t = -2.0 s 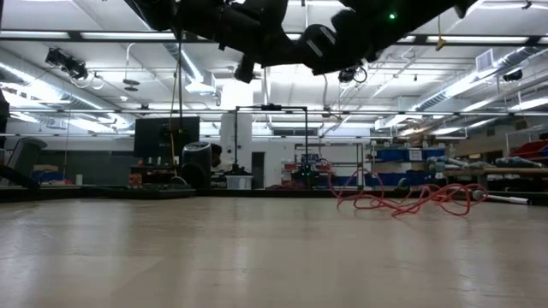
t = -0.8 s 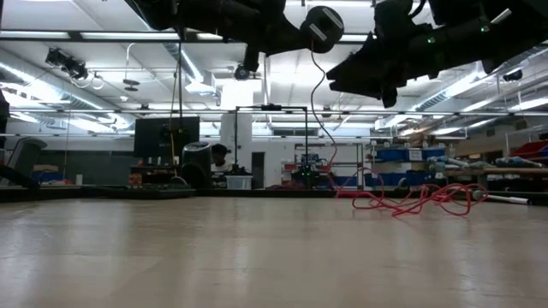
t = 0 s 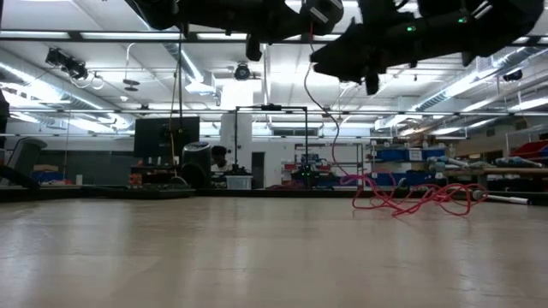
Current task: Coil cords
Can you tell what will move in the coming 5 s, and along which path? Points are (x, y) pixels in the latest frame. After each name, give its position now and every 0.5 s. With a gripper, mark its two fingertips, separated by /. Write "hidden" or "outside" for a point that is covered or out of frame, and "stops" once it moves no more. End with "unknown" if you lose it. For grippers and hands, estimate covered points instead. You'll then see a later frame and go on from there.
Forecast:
black spool with tape strips: (322, 14) (322, 19) (319, 41) (309, 61) (301, 70) (298, 74) (298, 74) (299, 73) (297, 78) (292, 86) (287, 92)
red cord: (395, 180) (395, 181) (399, 179) (397, 175) (391, 176) (394, 183) (395, 186) (395, 186) (397, 185) (393, 172) (384, 159)
robot's left gripper: (313, 26)/(313, 26) (313, 31)/(313, 31) (310, 55)/(310, 55) (299, 79)/(299, 79) (290, 92)/(290, 92) (287, 93)/(287, 93) (288, 92)/(288, 92) (290, 89)/(291, 89) (289, 91)/(290, 90) (275, 109)/(275, 109) (273, 107)/(273, 107)
robot's right gripper: (311, 59)/(314, 68) (307, 77)/(308, 78) (355, 81)/(355, 81) (345, 41)/(345, 41) (315, 35)/(318, 40) (339, 82)/(341, 86) (362, 129)/(364, 128) (354, 147)/(357, 146) (362, 141)/(363, 141) (351, 63)/(351, 63) (311, 18)/(312, 18)

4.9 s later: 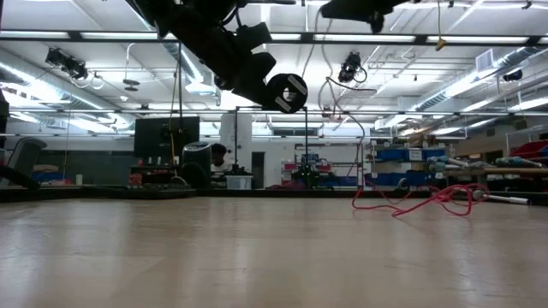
black spool with tape strips: (287, 93) (289, 85) (300, 65) (302, 68) (294, 73) (292, 59) (295, 40) (297, 30) (298, 29) stops
red cord: (386, 156) (373, 171) (377, 179) (386, 179) (381, 169) (374, 165) (372, 161) (372, 159) stops
robot's left gripper: (275, 107)/(275, 107) (280, 101)/(280, 101) (295, 81)/(296, 81) (298, 83)/(299, 82) (285, 94)/(286, 94) (284, 84)/(284, 84) (294, 57)/(295, 57) (298, 51)/(298, 51) stops
robot's right gripper: (322, 13)/(322, 13) (284, 45)/(284, 45) (290, 77)/(290, 77) (341, 105)/(341, 105) (324, 45)/(324, 45) (297, 39)/(297, 40) (291, 27)/(295, 32) (297, 46)/(299, 49) (306, 67)/(308, 69) (312, 74)/(313, 74) (303, 57)/(303, 57)

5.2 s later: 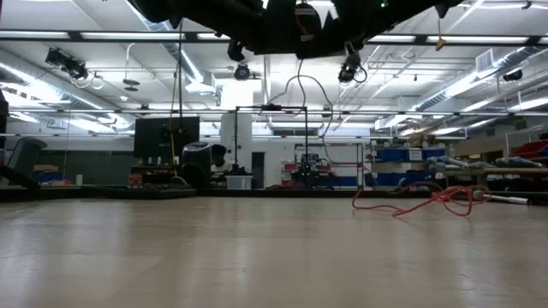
black spool with tape strips: (301, 24) (301, 30) (306, 18) (307, 9) (309, 11) (308, 11) (307, 23) (299, 48) (296, 53) (302, 40) (308, 25)
red cord: (370, 153) (375, 160) (372, 157) (370, 154) (369, 155) (377, 164) (386, 165) (384, 150) (371, 151) (371, 156) (374, 161)
robot's left gripper: (299, 50)/(300, 50) (303, 50)/(303, 50) (309, 39)/(309, 39) (312, 30)/(312, 29) (312, 31)/(312, 31) (312, 29)/(313, 28) (312, 38)/(312, 38) (293, 74)/(293, 74) (290, 76)/(290, 76) (303, 56)/(303, 56) (307, 49)/(308, 49)
robot's right gripper: (299, 56)/(299, 56) (307, 79)/(307, 79) (305, 69)/(306, 68) (316, 80)/(318, 78) (311, 78)/(313, 77) (303, 80)/(304, 80) (338, 97)/(338, 97) (340, 36)/(340, 36) (300, 20)/(300, 20) (294, 49)/(294, 49) (317, 78)/(320, 78)

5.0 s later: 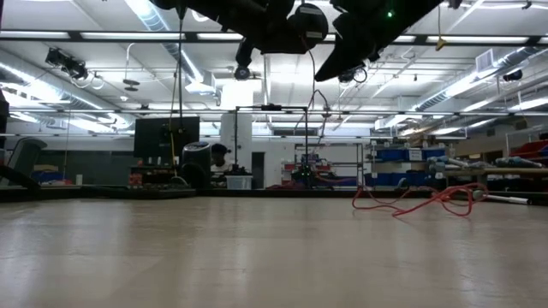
black spool with tape strips: (308, 25) (309, 22) (309, 19) (310, 17) (312, 19) (296, 49) (280, 80) (269, 92) (262, 90) (263, 88) (267, 76)
red cord: (374, 161) (374, 159) (373, 157) (374, 156) (384, 160) (389, 150) (394, 141) (389, 139) (377, 142) (371, 146) (363, 163)
robot's left gripper: (307, 49)/(308, 49) (308, 47)/(309, 47) (309, 47)/(309, 47) (309, 40)/(310, 40) (310, 43)/(311, 43) (272, 104)/(272, 104) (262, 113)/(262, 113) (263, 106)/(264, 106) (257, 104)/(257, 104) (251, 111)/(251, 111) (263, 101)/(263, 101)
robot's right gripper: (317, 78)/(320, 78) (314, 92)/(317, 94) (318, 72)/(321, 75) (314, 81)/(317, 84) (338, 111)/(338, 111) (396, 79)/(396, 79) outside outside outside outside outside

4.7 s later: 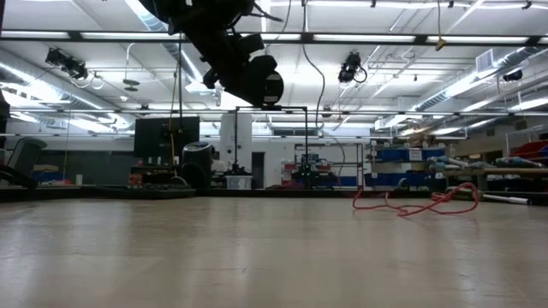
black spool with tape strips: (264, 87) (270, 68) (300, 27) (299, 30) (297, 32) (299, 33) (302, 33) (322, 33) (342, 51) (328, 51) (326, 47)
red cord: (369, 148) (360, 174) (332, 176) (328, 178) (324, 180) (323, 181) (323, 181) (325, 180) stops
robot's left gripper: (261, 106)/(261, 106) (271, 88)/(271, 88) (306, 52)/(306, 51) (310, 58)/(310, 58) (310, 62)/(310, 62) (311, 57)/(311, 57) (308, 66)/(310, 63) (292, 89)/(296, 85) (294, 88)/(298, 81) (289, 105)/(294, 100) (290, 104)/(291, 103)
robot's right gripper: outside (312, 5)/(308, 14) (364, 64)/(364, 65) (344, 63)/(343, 66) (324, 27)/(323, 32) (308, 34)/(308, 37) (311, 36)/(311, 36) (332, 35)/(332, 35) (353, 49)/(353, 50) (339, 51)/(339, 51) (338, 47)/(338, 47)

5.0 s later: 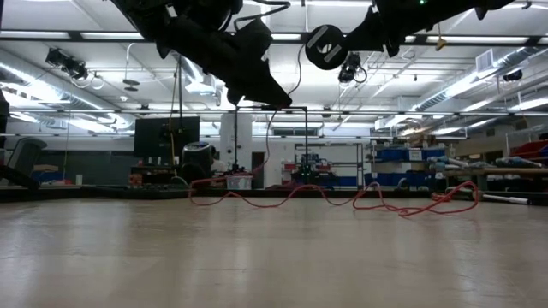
black spool with tape strips: (326, 47) (315, 65) (303, 83) (307, 85) (319, 75) (330, 69) (333, 73) (334, 74) (326, 83) (318, 94) (316, 106)
red cord: (330, 181) (334, 183) (338, 186) (341, 185) (343, 183) (344, 182) (341, 184) (341, 184) (348, 186) (353, 187) (354, 186)
robot's left gripper: (290, 104)/(291, 103) (297, 109)/(297, 108) (313, 98)/(313, 98) (305, 90)/(306, 90) (296, 87)/(296, 87) (296, 97)/(299, 95) (277, 133)/(283, 131) (268, 144)/(269, 144) (293, 141)/(293, 141) (306, 158)/(306, 158) (316, 148)/(316, 148)
robot's right gripper: (338, 47)/(338, 47) (321, 39)/(321, 39) (310, 72)/(310, 72) (318, 93)/(318, 93) (331, 86)/(331, 86) (341, 67)/(341, 67) (344, 70)/(344, 70) (345, 71)/(345, 71) (335, 69)/(335, 69) (324, 97)/(324, 97) (317, 98)/(317, 98)

